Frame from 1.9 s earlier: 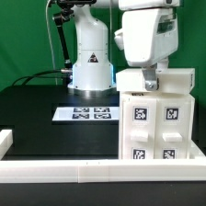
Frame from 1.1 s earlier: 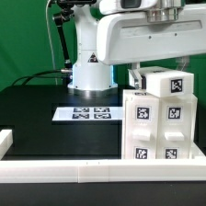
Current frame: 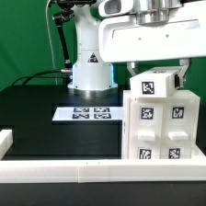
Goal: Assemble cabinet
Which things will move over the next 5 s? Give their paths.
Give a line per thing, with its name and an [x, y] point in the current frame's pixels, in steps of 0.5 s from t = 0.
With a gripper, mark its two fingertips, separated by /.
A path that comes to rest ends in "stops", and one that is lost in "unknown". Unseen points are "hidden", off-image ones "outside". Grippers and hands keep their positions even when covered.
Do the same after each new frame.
white cabinet top block: [157, 82] [158, 82] [161, 82] [161, 82] [160, 82] [161, 83] stops
gripper: [144, 87]/[175, 86] [146, 86]/[170, 87] [151, 85]/[165, 89] [157, 85]/[160, 90] [161, 84]/[156, 90] [165, 76]/[160, 84] [170, 61]/[166, 66] [162, 65]/[183, 63] [155, 68]/[195, 60] [149, 69]/[198, 58] [145, 71]/[191, 59]

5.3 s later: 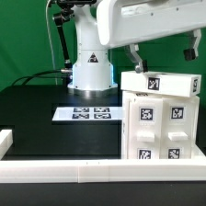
gripper: [145, 71]/[187, 61] [150, 72]/[176, 66] [147, 82]/[173, 74] [146, 88]/[171, 80] [148, 87]/[169, 81] [143, 87]/[174, 81] [144, 87]/[178, 82] [145, 87]/[176, 82] [149, 86]/[172, 83] [157, 84]/[164, 86] [163, 82]/[156, 88]

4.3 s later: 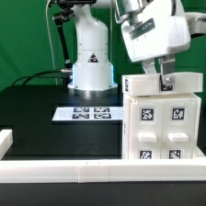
gripper: [153, 85]/[167, 85] [162, 83]/[158, 87] [167, 82]/[157, 88] [172, 68]/[161, 74] [173, 65]/[164, 69] [165, 67]/[193, 61] [161, 67]/[204, 57] [155, 68]/[204, 57] [155, 68]/[197, 59] [150, 73]/[183, 65] [144, 82]/[178, 73]

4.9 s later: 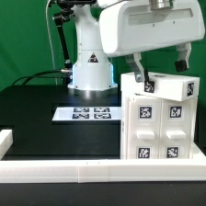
white cabinet top block: [160, 85] [160, 85] [160, 86] [161, 86] [158, 86] [150, 85] [152, 83] [157, 84] [159, 85] [155, 84] [152, 84]
white cabinet body with doors: [158, 126] [158, 126] [158, 126] [159, 127] [158, 126] [156, 126] [156, 125] [158, 125] [157, 126] [153, 124] [151, 126]
gripper: [146, 80]/[179, 71] [142, 87]/[176, 78] [146, 86]/[170, 80] [143, 86]/[173, 80] [140, 86]/[174, 79] [137, 84]/[170, 79] [140, 82]/[163, 79] [149, 83]/[164, 81] [156, 82]/[157, 84] [159, 79]/[146, 84] [162, 79]/[146, 84]

